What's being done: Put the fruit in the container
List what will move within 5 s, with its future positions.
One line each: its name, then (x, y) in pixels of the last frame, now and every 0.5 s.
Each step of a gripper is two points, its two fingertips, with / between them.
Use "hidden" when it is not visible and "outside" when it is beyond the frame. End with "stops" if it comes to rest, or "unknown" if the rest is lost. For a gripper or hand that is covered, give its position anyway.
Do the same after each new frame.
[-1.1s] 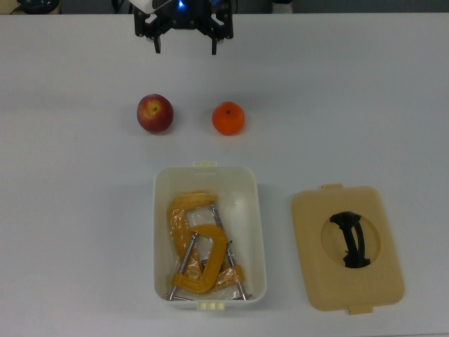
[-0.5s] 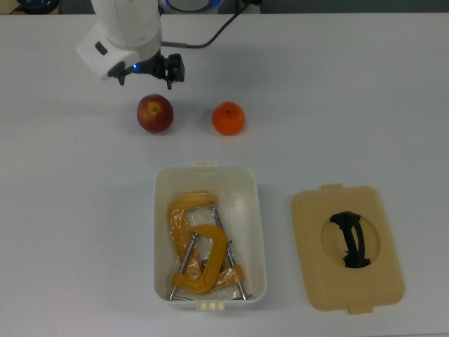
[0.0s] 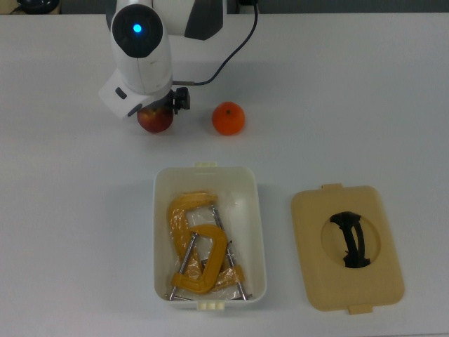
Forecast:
red apple: (155, 114) (157, 117) (171, 142) (190, 188) (180, 213) stops
orange mandarin: (228, 119) (228, 119) (228, 119) (228, 119) (228, 119) (228, 119) (228, 119) (228, 119) (226, 123) (214, 152) (220, 190)
gripper: (135, 110)/(174, 112) (137, 113)/(172, 115) (145, 125)/(190, 125) (173, 181)/(218, 183) (186, 157)/(233, 163) (209, 112)/(251, 110) (215, 117)/(252, 112) (214, 118)/(244, 114) (211, 118)/(244, 115) (194, 147)/(233, 149) (191, 177)/(234, 182)

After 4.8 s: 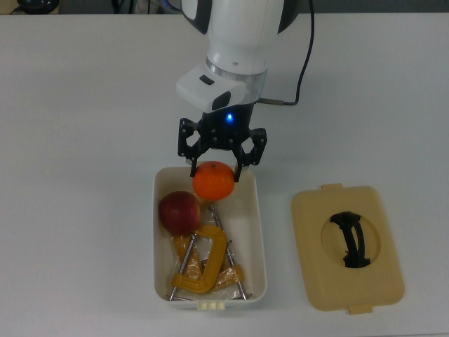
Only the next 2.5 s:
red apple: (180, 213) (184, 211) (187, 210) stops
orange mandarin: (213, 180) (228, 203) (234, 213) stops
gripper: (195, 174)/(234, 179) (185, 167)/(232, 176) (181, 84)/(229, 93) (151, 38)/(201, 42) (137, 27)/(189, 32) (113, 19)/(166, 26)

